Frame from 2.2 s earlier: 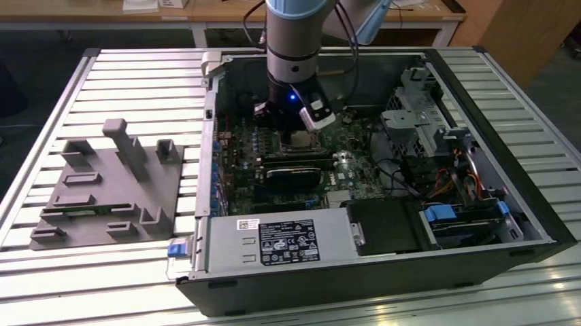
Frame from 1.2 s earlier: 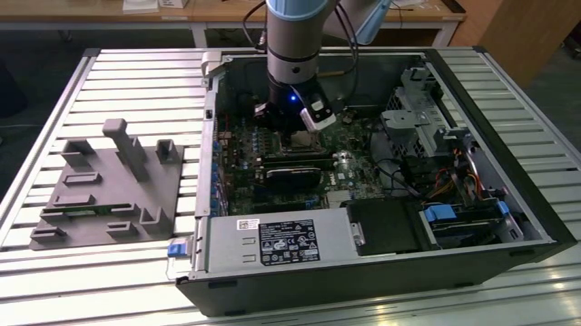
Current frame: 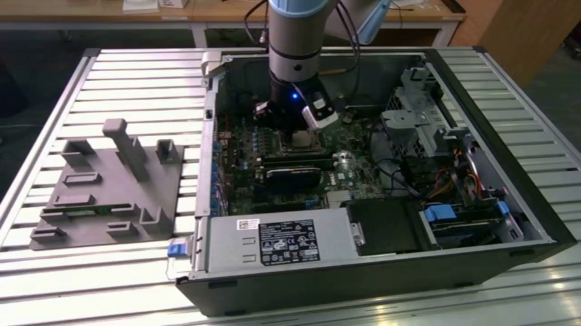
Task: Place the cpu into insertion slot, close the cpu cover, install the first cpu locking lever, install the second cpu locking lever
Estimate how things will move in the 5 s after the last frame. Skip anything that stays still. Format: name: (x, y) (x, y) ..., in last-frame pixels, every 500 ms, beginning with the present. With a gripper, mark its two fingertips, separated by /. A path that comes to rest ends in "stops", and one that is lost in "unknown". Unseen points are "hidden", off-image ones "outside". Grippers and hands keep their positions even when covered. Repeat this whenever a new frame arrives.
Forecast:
gripper: (289, 143)/(288, 143) (289, 140)/(289, 140) (289, 140)/(289, 140) (295, 140)/(294, 140) (300, 140)/(300, 140) (301, 139)/(301, 139) (301, 135)/(301, 135) stops

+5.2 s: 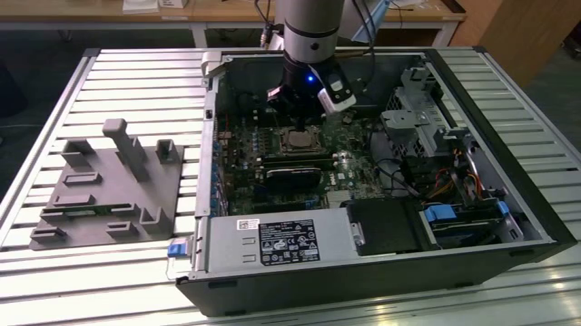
gripper: (300, 133)/(300, 133) (295, 133)/(295, 133) (289, 133)/(289, 133) (282, 134)/(282, 134) (277, 134)/(277, 134) (277, 134)/(276, 134) (277, 132)/(276, 132) (277, 129)/(276, 129) (275, 125)/(275, 125) (272, 121)/(272, 121) (270, 120)/(270, 120)

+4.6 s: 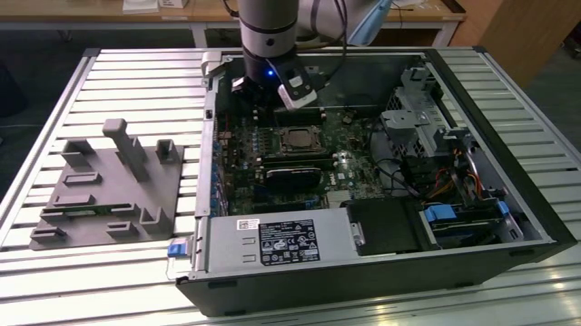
metal cpu locking lever: (271, 118) (272, 117) (273, 116) (274, 116) (275, 116) (277, 115) (282, 116) (287, 117) (292, 119) stops
gripper: (271, 120)/(271, 120) (270, 119)/(269, 119) (269, 115)/(268, 115) (268, 112)/(268, 112) (270, 111)/(270, 111) (276, 111)/(275, 111) (281, 111)/(281, 111) (288, 111)/(287, 111) (288, 111)/(288, 111) (291, 111)/(290, 111) (296, 114)/(295, 114)

